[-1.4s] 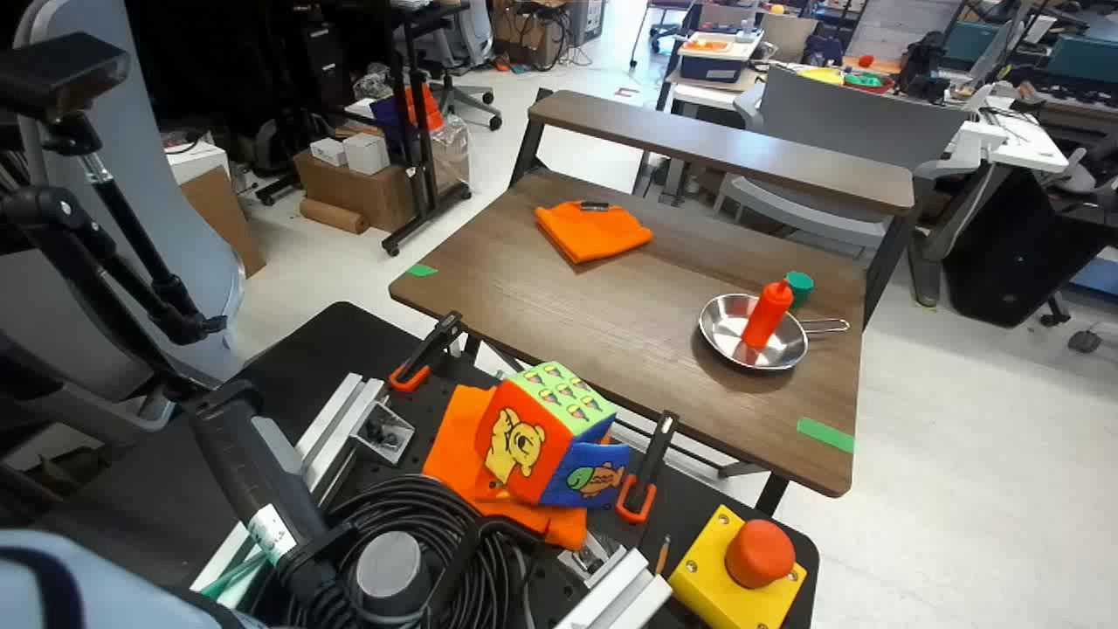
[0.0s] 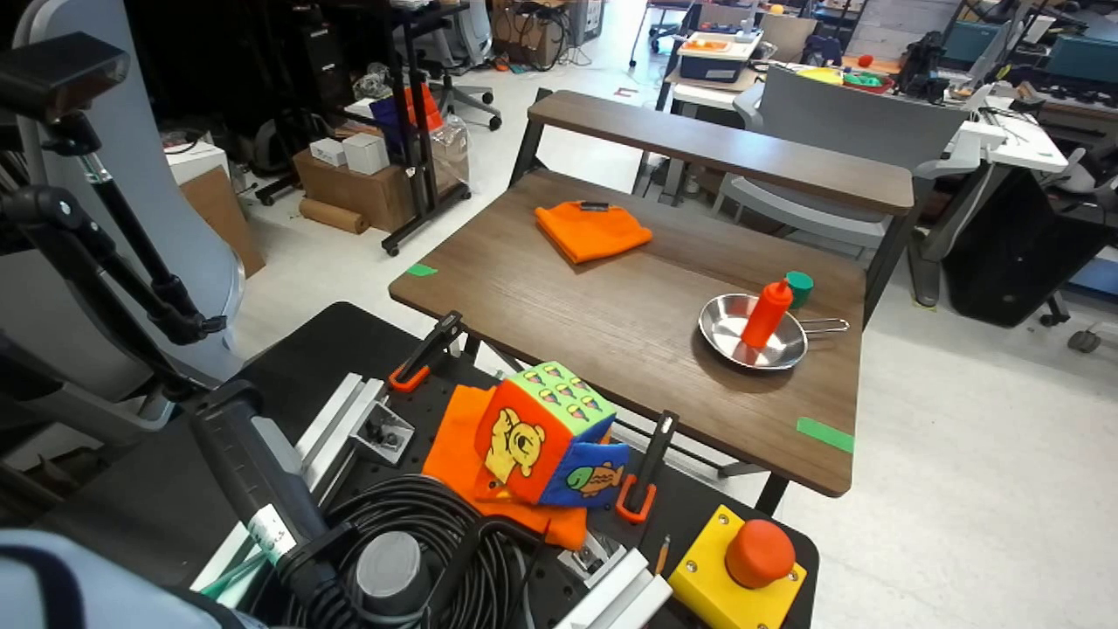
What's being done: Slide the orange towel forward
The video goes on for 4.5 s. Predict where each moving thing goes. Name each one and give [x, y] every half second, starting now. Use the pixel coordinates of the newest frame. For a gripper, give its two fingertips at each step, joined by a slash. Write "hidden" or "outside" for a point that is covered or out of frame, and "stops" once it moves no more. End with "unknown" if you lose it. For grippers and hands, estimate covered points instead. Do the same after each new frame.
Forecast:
orange towel: [592, 229] [592, 229] [592, 229] [592, 229] [592, 229] [592, 229] [584, 233] [568, 248] [562, 267] [556, 287]
gripper: outside outside [637, 101]/[573, 88] [634, 164]/[580, 150] [635, 203]/[586, 190] [621, 224]/[577, 210] [614, 250]/[571, 236] [591, 279]/[543, 263] [584, 304]/[529, 296] [586, 309]/[530, 307]

